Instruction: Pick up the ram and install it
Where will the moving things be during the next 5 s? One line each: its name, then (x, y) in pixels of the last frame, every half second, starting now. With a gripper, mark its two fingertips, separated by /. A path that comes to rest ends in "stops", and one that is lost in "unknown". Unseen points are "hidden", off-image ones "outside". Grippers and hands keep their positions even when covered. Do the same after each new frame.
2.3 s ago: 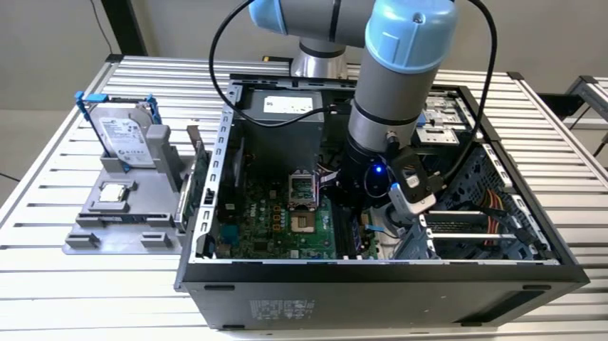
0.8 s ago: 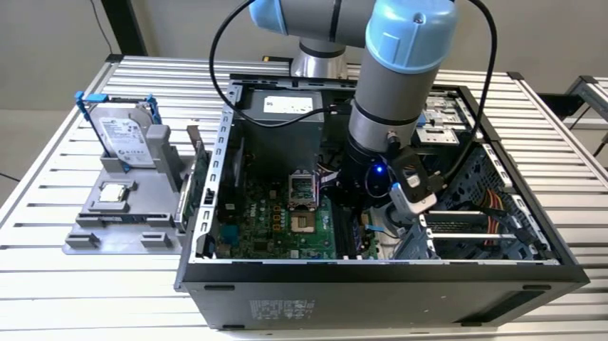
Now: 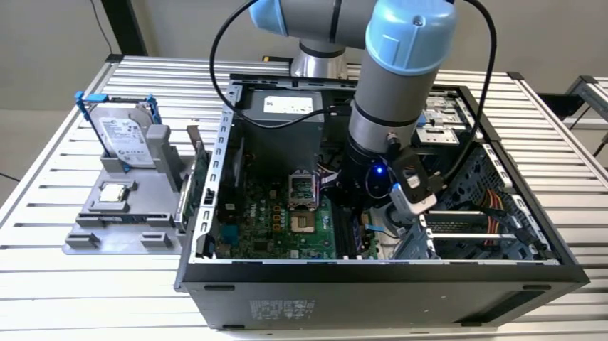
gripper: (354, 218)/(354, 218) (353, 219)/(353, 219) (353, 219)/(353, 219) (376, 215)/(332, 215) (380, 214)/(329, 214) (383, 209)/(330, 208) (385, 204)/(332, 204) (357, 208)/(357, 208) stops

